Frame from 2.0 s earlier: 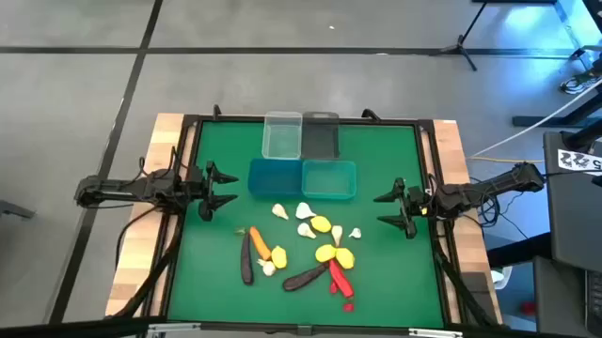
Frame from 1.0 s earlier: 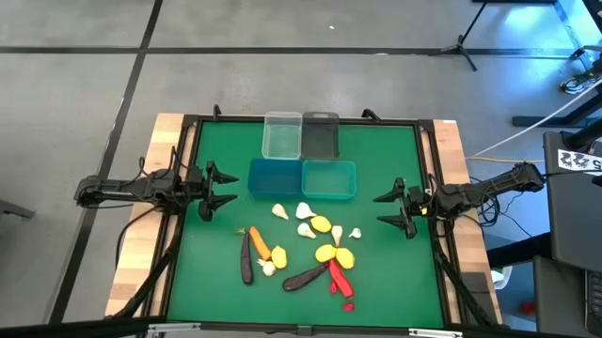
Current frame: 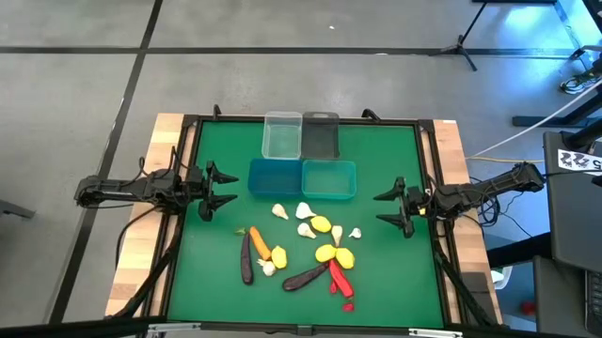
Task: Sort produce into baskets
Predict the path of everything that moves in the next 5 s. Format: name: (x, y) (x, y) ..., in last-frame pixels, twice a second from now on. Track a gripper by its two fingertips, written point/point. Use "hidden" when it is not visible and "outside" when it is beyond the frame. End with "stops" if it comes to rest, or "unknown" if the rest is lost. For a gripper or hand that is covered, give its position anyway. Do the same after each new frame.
robot's left gripper: (239, 181)/(237, 197) (239, 181)/(237, 197) (237, 175)/(236, 189) (215, 156)/(203, 163) (245, 169)/(244, 181) (243, 123)/(248, 136) (235, 109)/(246, 119) (234, 110)/(245, 119) (237, 122)/(248, 134) (239, 133)/(249, 144) (240, 138)/(250, 150)
robot's right gripper: (375, 214)/(373, 198) (374, 210)/(373, 195) (376, 189)/(379, 178) (378, 184)/(380, 176) stops

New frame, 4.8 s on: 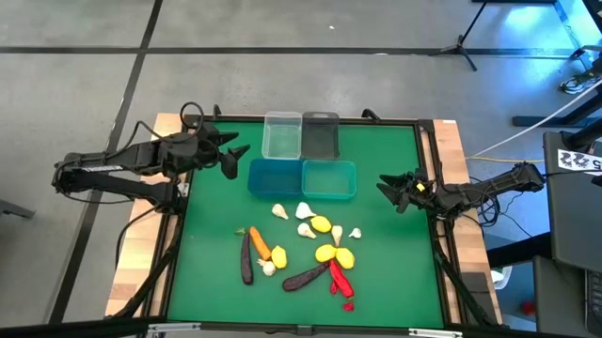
robot's left gripper: (240, 135)/(250, 146) (239, 140)/(249, 152) (235, 144)/(245, 157) (234, 144)/(244, 158) (234, 144)/(244, 158) (234, 144)/(244, 158) (234, 144)/(244, 158) (235, 143)/(245, 156) (235, 144)/(246, 155) (257, 172)/(256, 189) (265, 189)/(264, 206)
robot's right gripper: (377, 183)/(380, 176) (377, 183)/(380, 176) (377, 183)/(380, 176) (377, 183)/(380, 176) (377, 183)/(380, 176) (377, 183)/(380, 176) (377, 183)/(380, 176) (378, 181)/(381, 174) (377, 185)/(380, 177) (382, 186)/(382, 169) (351, 230)/(353, 213)

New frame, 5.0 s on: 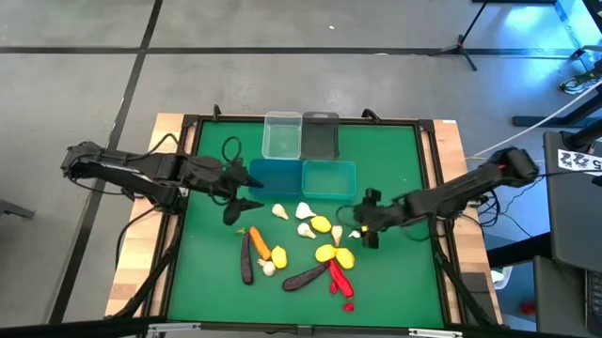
robot's left gripper: (265, 189)/(264, 206) (267, 193)/(266, 210) (267, 192)/(266, 209) (269, 188)/(269, 205) (278, 199)/(278, 216) (277, 201)/(277, 218) (280, 204)/(278, 222) (285, 207)/(282, 223) (287, 203)/(284, 219) (284, 208)/(281, 224) (282, 208)/(281, 224)
robot's right gripper: (351, 230)/(353, 213) (354, 237)/(354, 220) (362, 236)/(363, 220) (360, 235)/(361, 219) (357, 234)/(358, 218) (354, 234)/(356, 218) (352, 231)/(355, 215) stops

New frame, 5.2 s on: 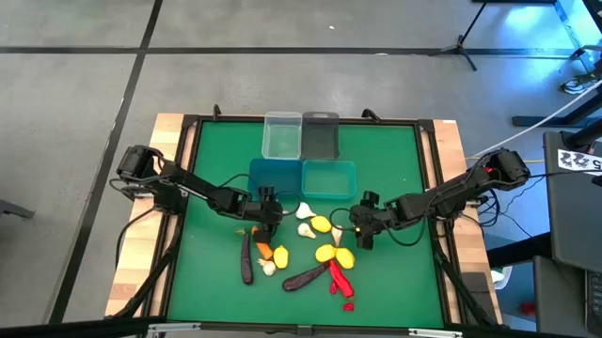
small garlic bulb: hidden hidden (293, 205) (285, 166) (272, 122) hidden (294, 149) stops
robot's left gripper: (280, 209)/(279, 223) (280, 212)/(279, 220) (292, 210)/(292, 219) (284, 153)/(287, 162) (273, 120)/(279, 128) (282, 133)/(287, 147) (302, 185)/(300, 202) (310, 218)/(306, 234) (311, 224)/(306, 240) stops

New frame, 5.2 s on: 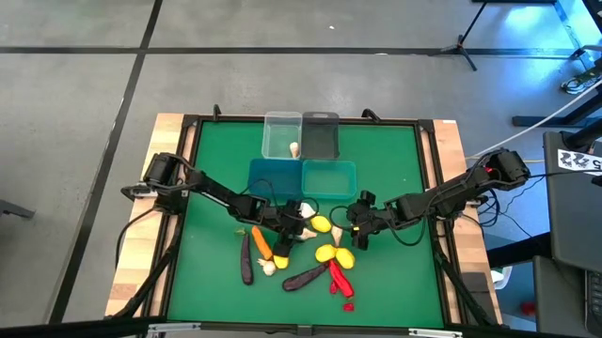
small garlic bulb: (307, 234) (307, 234) (297, 191) (288, 148) hidden hidden (277, 143) stops
robot's left gripper: (308, 228)/(304, 243) (308, 231)/(306, 240) (307, 216)/(305, 227) (286, 143)/(289, 153) (273, 122)/(279, 133) (286, 143)/(290, 158) (303, 193)/(308, 209) (311, 200)/(319, 215) (303, 201)/(312, 213) (305, 205)/(314, 217) (305, 206)/(314, 217)

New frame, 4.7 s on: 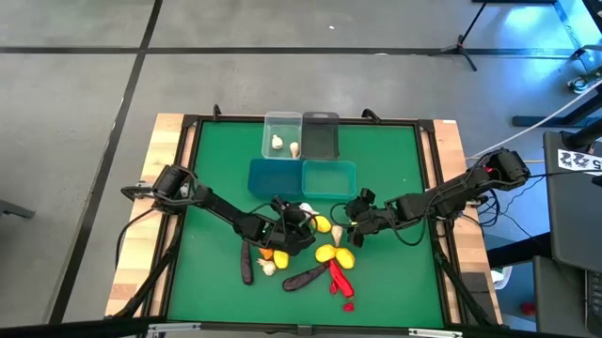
large white garlic bulb: (307, 211) (307, 212) (307, 213) (307, 211) (305, 190) (295, 143) (286, 126) (287, 134) stops
robot's left gripper: (304, 204)/(314, 216) (304, 206)/(313, 218) (305, 207)/(312, 216) (305, 210)/(311, 219) (303, 191)/(310, 200) (291, 132)/(298, 140) (282, 118)/(288, 124) (284, 128)/(292, 142) (297, 145)/(302, 163) (289, 221)/(284, 242) (276, 251)/(274, 272)

